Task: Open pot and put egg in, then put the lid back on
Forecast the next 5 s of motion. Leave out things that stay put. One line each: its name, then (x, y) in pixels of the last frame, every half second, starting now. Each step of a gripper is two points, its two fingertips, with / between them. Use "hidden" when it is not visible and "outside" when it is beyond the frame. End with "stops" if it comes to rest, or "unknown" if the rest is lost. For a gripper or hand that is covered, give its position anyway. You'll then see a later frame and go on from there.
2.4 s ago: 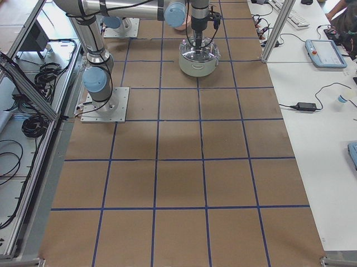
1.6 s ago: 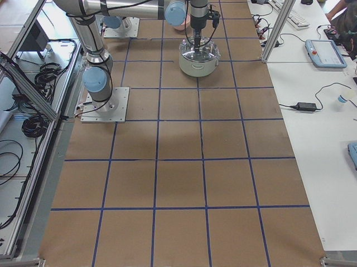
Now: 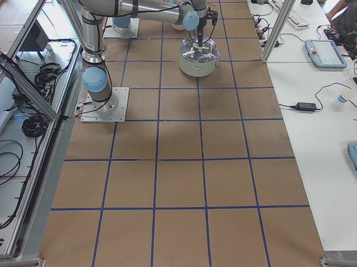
glass pot lid: (199, 49) (199, 49) (199, 49) (201, 45) (204, 48) (206, 51) (206, 52) (206, 53) stops
robot's right gripper: (201, 37)/(200, 46) (200, 39)/(200, 47) (200, 42)/(199, 47) (202, 37)/(202, 43) (208, 37)/(208, 42) (210, 41)/(210, 48) (210, 45)/(210, 52) (209, 45)/(209, 52) stops

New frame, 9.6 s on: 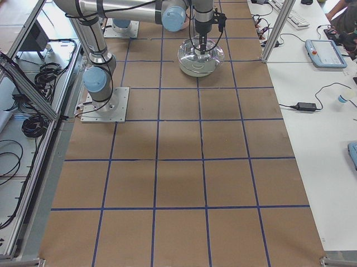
robot's left gripper: (181, 20)/(181, 25) (182, 20)/(182, 25) (181, 21)/(181, 25) (181, 21)/(181, 25) (179, 21)/(179, 26) (179, 22)/(179, 26) (179, 22)/(179, 26) (179, 22)/(179, 26) (179, 15)/(180, 18) (185, 8)/(186, 12) (196, 26)/(196, 30)

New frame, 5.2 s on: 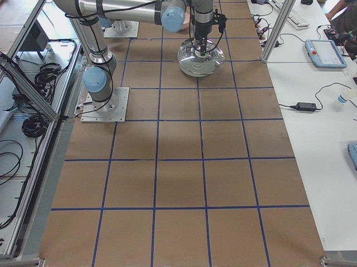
glass pot lid: (201, 56) (201, 56) (201, 56) (201, 56) (201, 49) (201, 42) (200, 39) (198, 42) (197, 45) stops
robot's left gripper: (199, 38)/(199, 43) (201, 50)/(199, 55) (201, 44)/(198, 51) (192, 14)/(189, 22) outside/(182, 1) outside stops
robot's right gripper: (203, 48)/(203, 55) (203, 50)/(203, 57) (203, 50)/(203, 57) (203, 48)/(203, 55) (204, 39)/(204, 45) (202, 32)/(202, 38) (201, 32)/(200, 38) (199, 35)/(198, 41) stops

